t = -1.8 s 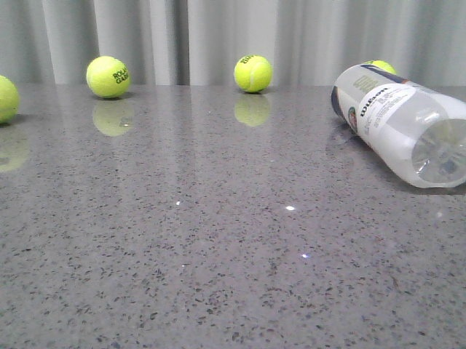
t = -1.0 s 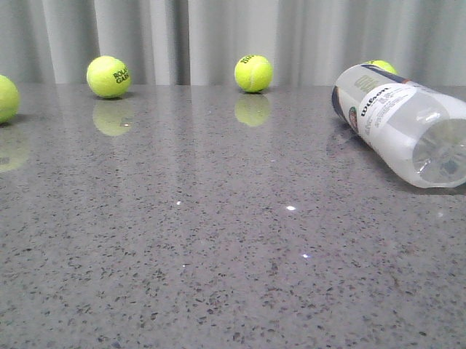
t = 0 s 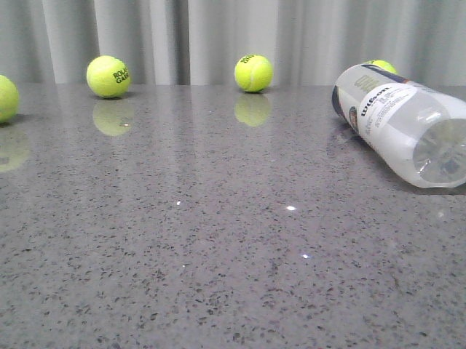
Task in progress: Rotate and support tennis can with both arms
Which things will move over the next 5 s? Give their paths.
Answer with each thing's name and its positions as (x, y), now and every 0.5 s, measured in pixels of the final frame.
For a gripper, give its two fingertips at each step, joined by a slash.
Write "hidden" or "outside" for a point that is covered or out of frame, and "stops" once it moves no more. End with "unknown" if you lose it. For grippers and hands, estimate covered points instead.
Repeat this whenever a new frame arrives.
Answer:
Wilson tennis ball can: (404, 122) (404, 122) (404, 122) (400, 106) (361, 44) (275, 60) (277, 91) (277, 110) (277, 112) (279, 127) (281, 147)
robot's right gripper: outside outside (364, 75)/(417, 84) (361, 99)/(406, 106) outside (256, 83)/(255, 60) (256, 114)/(254, 90) (257, 113)/(255, 85) (259, 90)/(257, 62) (263, 42)/(286, 25) outside

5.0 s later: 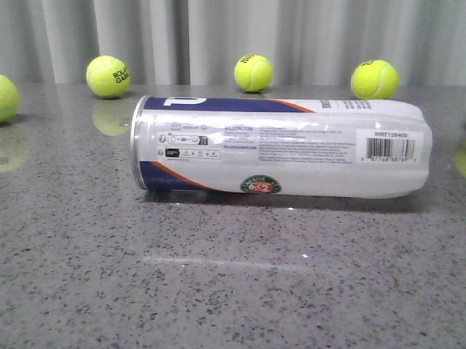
Wilson tennis ball can: (281, 147) (280, 145) (278, 128) (277, 115) (278, 122) (279, 138) (280, 137) (278, 123) (277, 119) (278, 119) (279, 128)

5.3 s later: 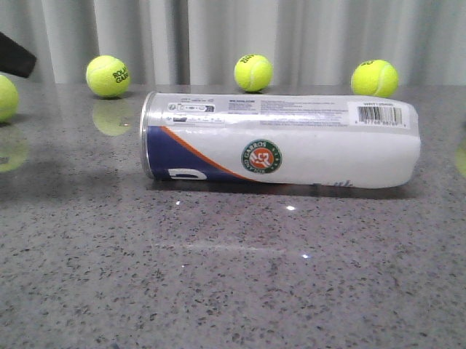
Wilson tennis ball can: (280, 140) (280, 139) (278, 122) (278, 129) (292, 127) (229, 56) (164, 46) (103, 56) (67, 60) (74, 55) (89, 49)
robot's left gripper: (19, 57)/(57, 5) (74, 105)/(103, 49) (101, 108)/(126, 52) (170, 118)/(196, 63) (198, 85)/(200, 79) outside outside outside outside outside outside

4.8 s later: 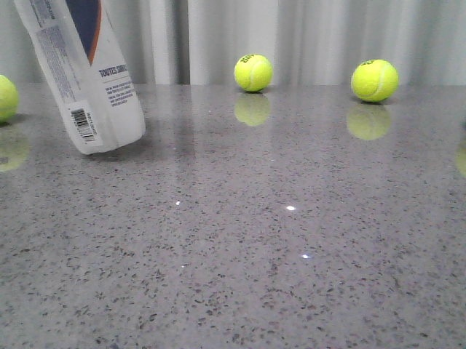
Wilson tennis ball can: (84, 49) (96, 49) (98, 50) stops

